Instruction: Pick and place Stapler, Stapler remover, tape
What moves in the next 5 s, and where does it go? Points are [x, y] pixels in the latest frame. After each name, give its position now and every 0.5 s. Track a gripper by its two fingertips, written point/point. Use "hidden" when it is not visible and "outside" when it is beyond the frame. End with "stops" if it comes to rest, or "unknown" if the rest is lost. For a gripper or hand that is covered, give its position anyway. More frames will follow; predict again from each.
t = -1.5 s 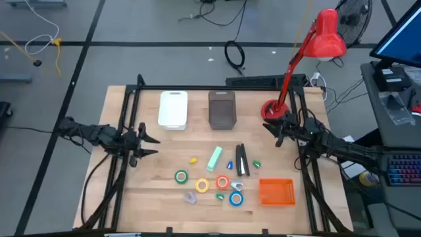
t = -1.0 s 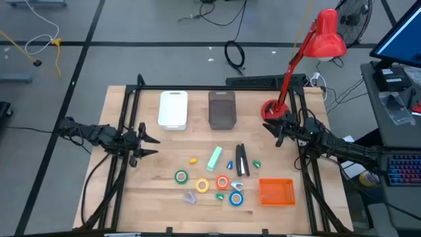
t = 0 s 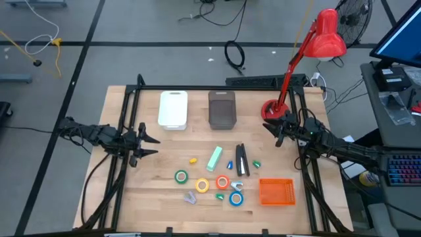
robot's right gripper: [262, 125]/[264, 122] [262, 125]/[264, 122] [263, 123]/[264, 120] [264, 122]/[264, 120] [254, 130]/[254, 128] [248, 149]/[248, 149] [251, 157]/[251, 157] [248, 156]/[248, 155] [245, 158]/[250, 154] [246, 164]/[250, 161] [245, 164]/[250, 161]

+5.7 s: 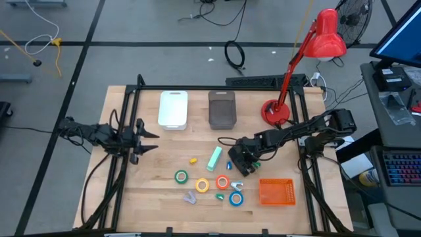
black stapler: [241, 161] [235, 149] [221, 137] [204, 125] [188, 113] [187, 110] [187, 107] [187, 106] [187, 105] [186, 103] [184, 101]
robot's left gripper: [159, 138]/[158, 146] [156, 134]/[154, 142] [152, 128]/[149, 136] [155, 120]/[155, 126] [163, 117]/[163, 123] [168, 106]/[174, 112] [179, 103]/[186, 109] [180, 100]/[187, 105] [185, 99]/[192, 104] stops
robot's right gripper: [244, 163]/[245, 162] [239, 153]/[240, 152] [221, 136]/[221, 136] [204, 130]/[204, 130] [189, 115]/[190, 114] [190, 107]/[190, 105] [191, 105]/[192, 104] [192, 104]/[192, 103] stops

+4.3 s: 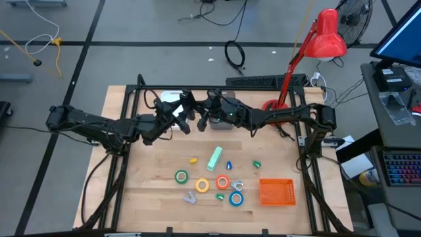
black stapler: [187, 105] [185, 102] [182, 99] [172, 96] [172, 100] [174, 103] [175, 106] [176, 108] [178, 109] stops
robot's left gripper: [186, 99]/[192, 104] [186, 99]/[191, 103] [179, 94]/[185, 97] [169, 89]/[174, 91] [170, 96]/[175, 96] [173, 96]/[178, 97] [172, 98]/[177, 98] [175, 102]/[180, 102] [176, 102]/[181, 103] [177, 104]/[182, 105] [178, 103]/[185, 104]
robot's right gripper: [191, 105]/[192, 103] [191, 104]/[193, 101] [192, 106]/[194, 102] [198, 107]/[201, 101] [222, 107]/[225, 102] [234, 111]/[237, 107] [238, 109]/[241, 105] stops

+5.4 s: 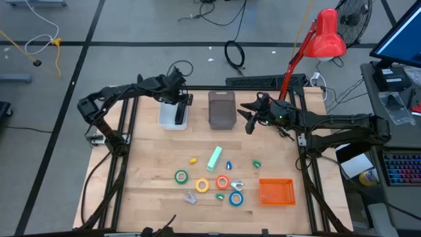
robot's left gripper: [178, 101]/[187, 103] [184, 103]/[191, 107] [206, 124]/[211, 130] [210, 128]/[216, 135] [210, 135]/[218, 141] [214, 135]/[223, 139] [216, 148]/[226, 150] [212, 150]/[222, 153] [213, 149]/[221, 153] stops
robot's right gripper: [238, 109]/[241, 105] [238, 109]/[241, 105] [238, 110]/[241, 105] [239, 112]/[242, 108] [252, 112]/[254, 107] [258, 127]/[259, 122] [261, 128]/[263, 123] stops

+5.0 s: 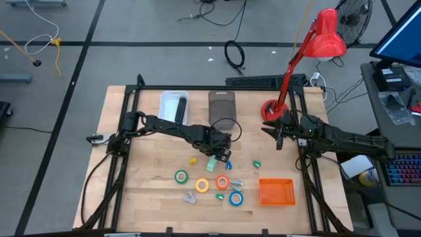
mint green stapler: [214, 159] [214, 157] [205, 137] [185, 116] [172, 101] [172, 100] [170, 103] stops
robot's left gripper: [212, 152]/[219, 155] [214, 151]/[218, 153] [216, 135]/[221, 137] [180, 103]/[186, 104] [166, 87]/[172, 88] [172, 97]/[177, 97] [169, 99]/[174, 99] [170, 102]/[174, 103] [168, 104]/[173, 105] stops

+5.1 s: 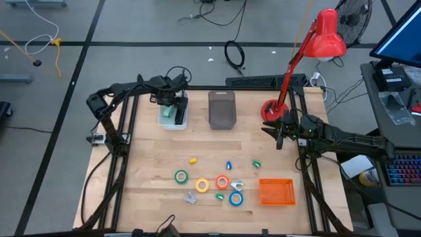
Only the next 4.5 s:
robot's left gripper: [166, 104]/[175, 106] [169, 99]/[177, 100] [179, 115]/[185, 117] [181, 145]/[187, 147] [175, 155]/[181, 157] [173, 156]/[179, 157] [171, 151]/[177, 153] [176, 164]/[182, 167] [181, 169]/[186, 172] [180, 170]/[185, 174]

